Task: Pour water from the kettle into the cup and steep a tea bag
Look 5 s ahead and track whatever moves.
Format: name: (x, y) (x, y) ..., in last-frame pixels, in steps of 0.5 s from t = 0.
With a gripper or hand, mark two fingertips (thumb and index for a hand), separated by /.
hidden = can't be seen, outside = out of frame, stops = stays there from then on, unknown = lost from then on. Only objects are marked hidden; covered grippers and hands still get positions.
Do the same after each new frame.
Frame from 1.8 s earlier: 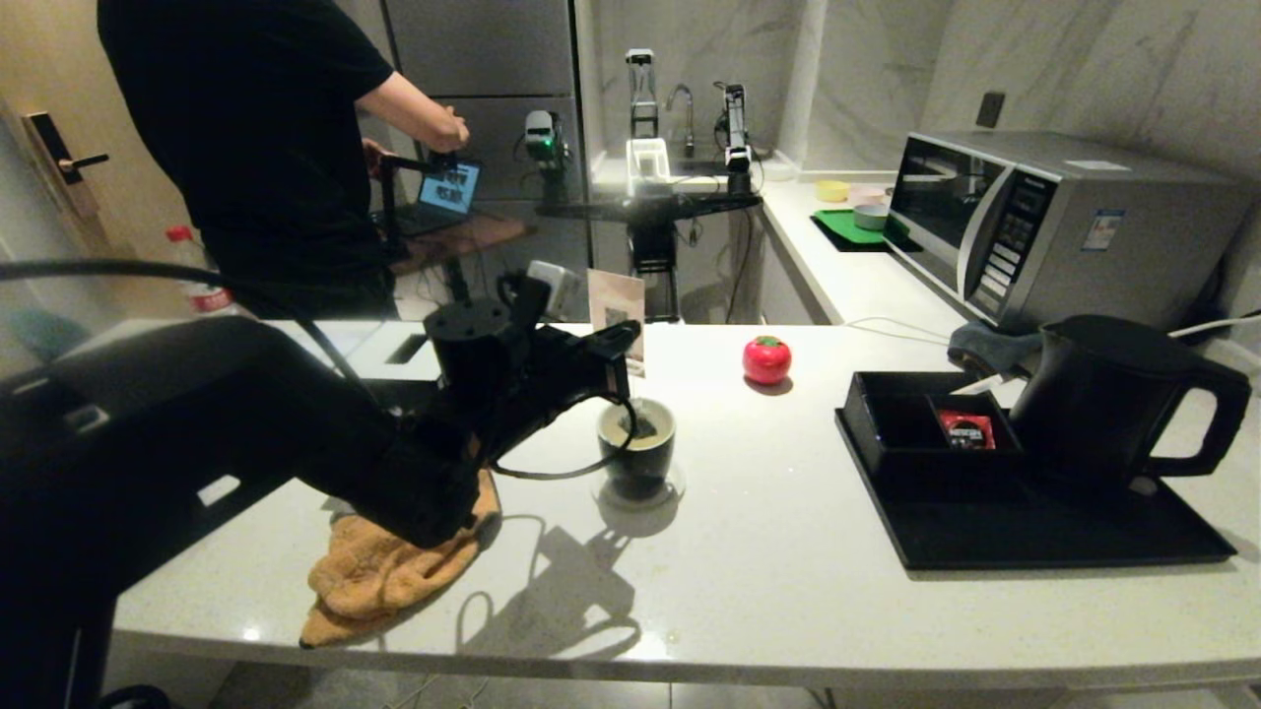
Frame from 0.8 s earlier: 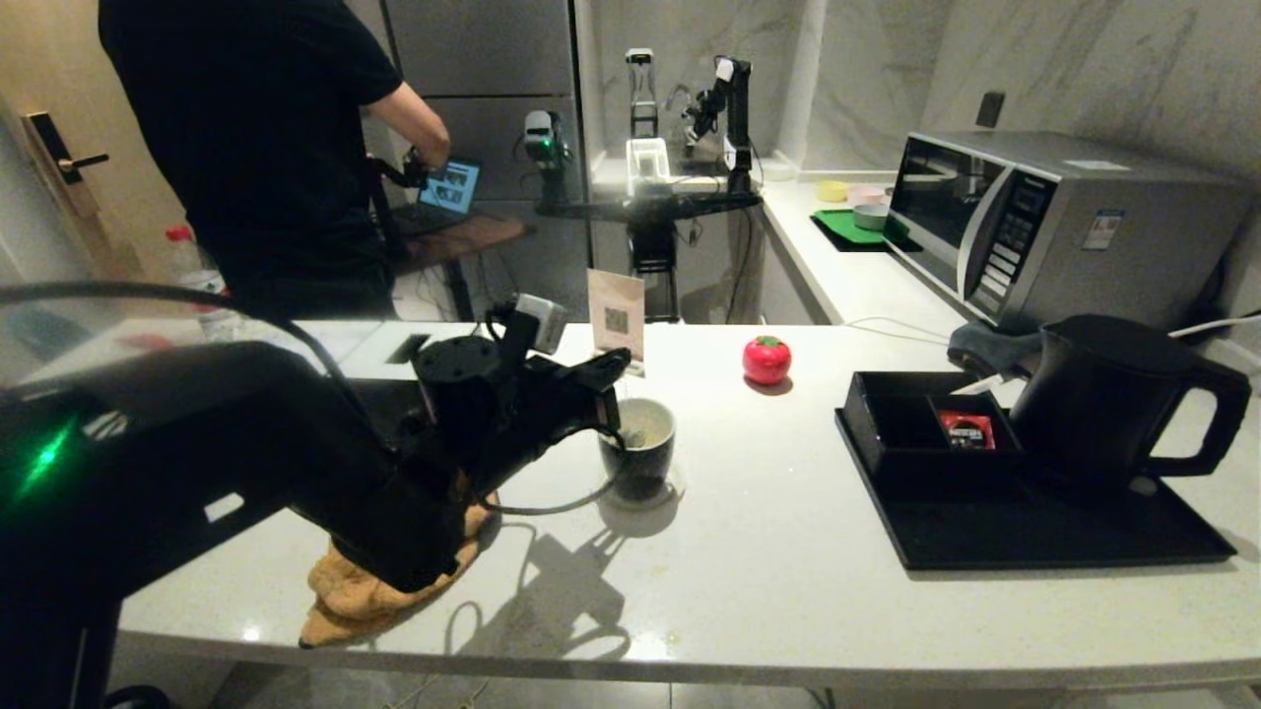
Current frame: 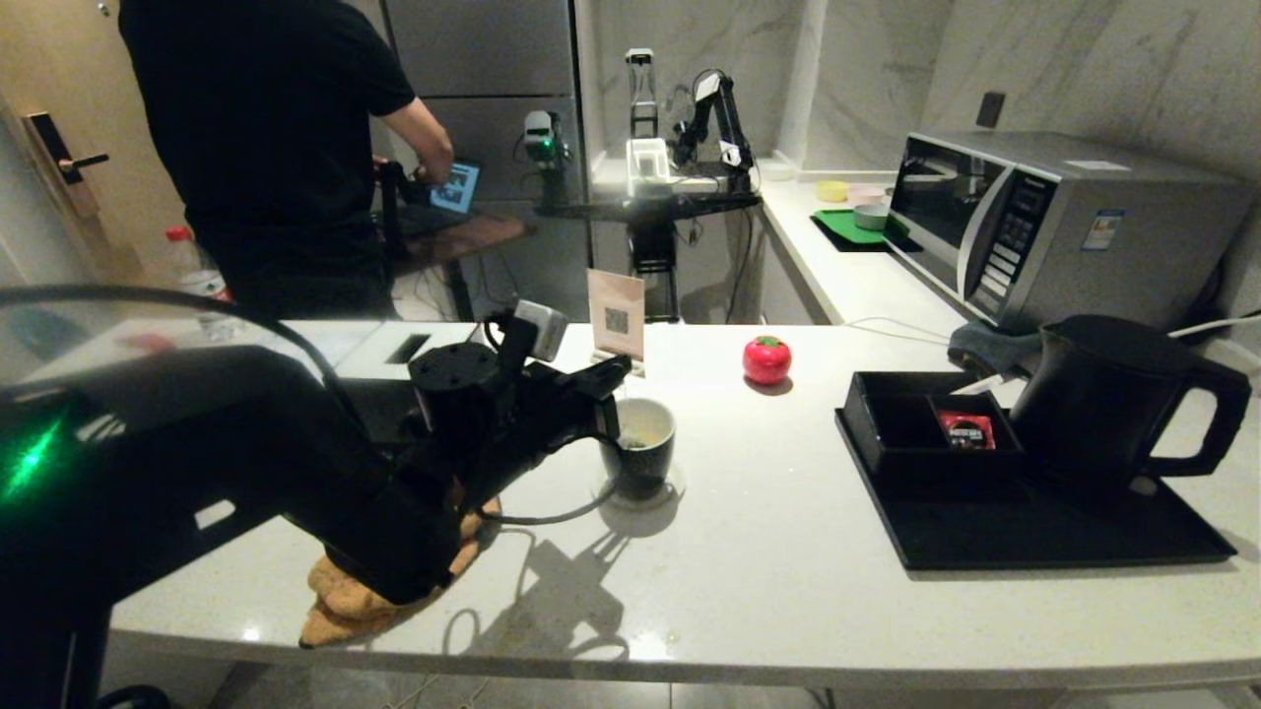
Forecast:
tea bag: (633, 449) (634, 447) (638, 435) (637, 417) (646, 437) (646, 431) (645, 425) (645, 420) (648, 433) (652, 445) hidden
human hand on the right: (432, 175)/(441, 183) (433, 179)/(443, 187) (435, 179)/(445, 187) (437, 179)/(447, 187) (437, 179)/(449, 187) (440, 166)/(450, 177) (443, 154)/(451, 167) (446, 143)/(452, 159) (457, 164)/(464, 175) (467, 184)/(476, 192) (469, 192)/(487, 200)
human hand on the left: (378, 160)/(384, 173) (384, 161)/(390, 175) (388, 163)/(396, 175) (390, 163)/(398, 175) (390, 162)/(398, 175) (395, 156)/(401, 169) (400, 151)/(405, 163) (403, 146)/(407, 158) (385, 149)/(391, 160) stops
robot's left gripper: (623, 360)/(625, 360) (626, 359)/(628, 359) (629, 339)/(631, 339) (634, 323)/(636, 323) (648, 347)/(650, 347) (655, 362)/(657, 363) (649, 328)/(651, 329) (648, 320)/(650, 320) (657, 346)/(659, 347) (667, 370)/(669, 370) (670, 378)/(671, 379)

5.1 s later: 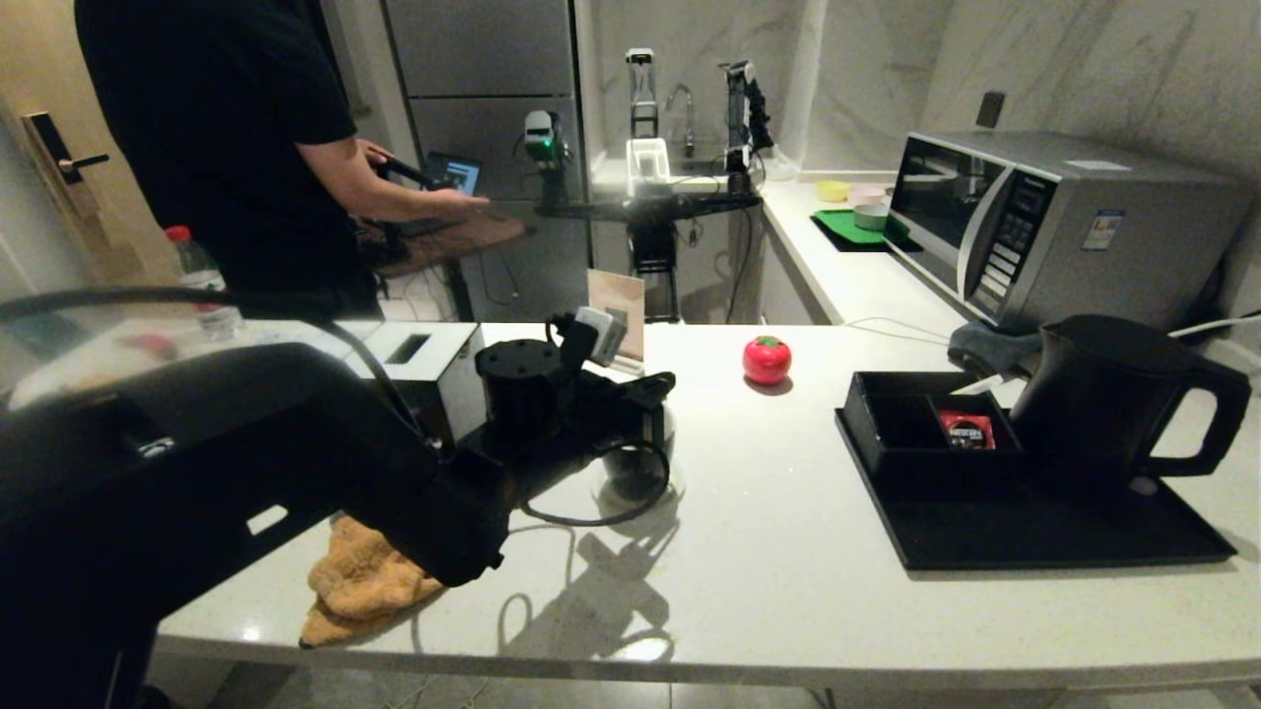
tea bag: hidden hidden (664, 421) (643, 389) (619, 352) (530, 310) (448, 290) (411, 307) (382, 326) (406, 336) (410, 340)
human hand on the right: (469, 193)/(489, 201) (470, 191)/(491, 199) (471, 189)/(494, 197) (466, 167)/(475, 179) (435, 156)/(444, 166) (444, 155)/(454, 167) (462, 156)/(471, 170) (468, 156)/(477, 171) (477, 156)/(486, 171) (486, 159)/(494, 175) (487, 160)/(495, 175)
robot's left gripper: (670, 377)/(671, 378) (671, 347)/(672, 347) (663, 323)/(665, 324) (646, 287)/(648, 288) (618, 231)/(620, 231) (535, 185)/(537, 185) (398, 143)/(400, 143) (339, 180)/(341, 179) (349, 227)/(351, 227) (370, 242)/(372, 242) (388, 252)/(389, 252)

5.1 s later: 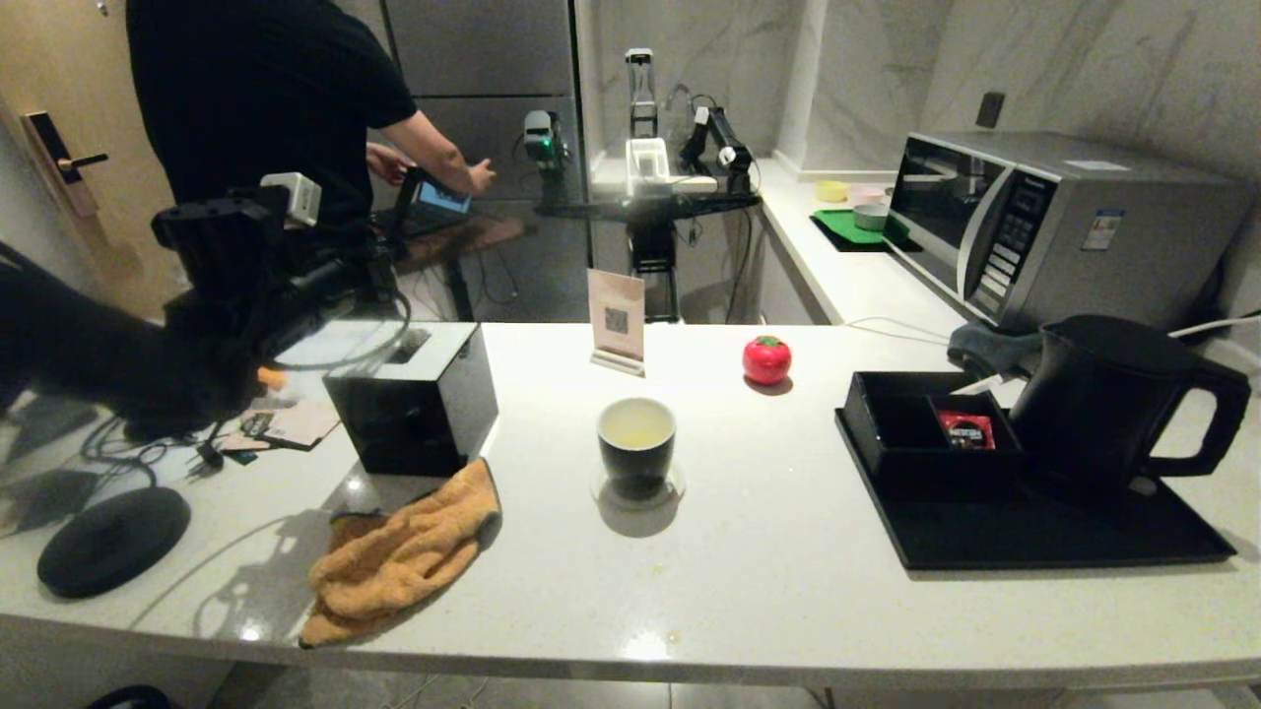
human hand on the right: (487, 160)/(495, 175) (481, 145)/(485, 160) (474, 127)/(482, 141) (469, 117)/(481, 130) (474, 130)/(489, 136) (472, 116)/(495, 136) stops
human hand on the left: (402, 158)/(410, 171) (383, 154)/(389, 168) (375, 156)/(383, 170) (376, 160)/(384, 174) (374, 165)/(382, 177) outside (380, 163)/(390, 175) (386, 165)/(396, 177) (391, 165)/(401, 177) (394, 164)/(404, 177) outside
robot's left gripper: (389, 255)/(391, 254) (405, 263)/(407, 263) (410, 277)/(412, 276) (400, 300)/(402, 300) (407, 308)/(409, 308) (408, 308)/(414, 308) (391, 314)/(437, 309) (375, 293)/(439, 288) (352, 252)/(427, 246) (338, 239)/(415, 235) (369, 216)/(382, 216)

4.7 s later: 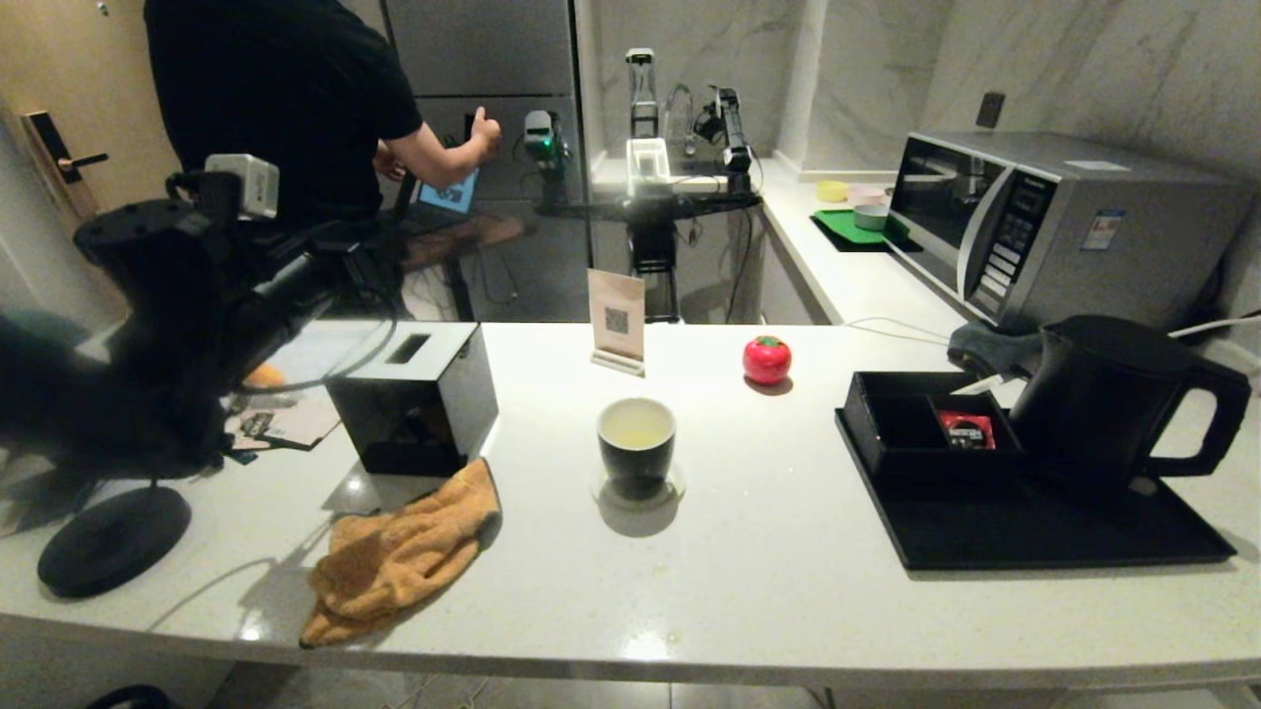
human hand on the right: (481, 108)/(498, 126) (473, 122)/(489, 133) (460, 138)/(474, 144) (417, 164)/(429, 172) (406, 185)/(418, 194) (405, 184)/(423, 205) (352, 234)/(369, 255) (282, 300)/(293, 314) stops
human hand on the left: (394, 163)/(404, 177) outside outside (369, 174)/(379, 183) (321, 215)/(330, 227) (317, 232)/(322, 249) (315, 242)/(317, 262) outside outside outside outside
robot's left gripper: (344, 231)/(402, 228) (377, 223)/(379, 223) (357, 259)/(359, 259) (292, 415)/(295, 416) (214, 628)/(217, 628) outside outside stops

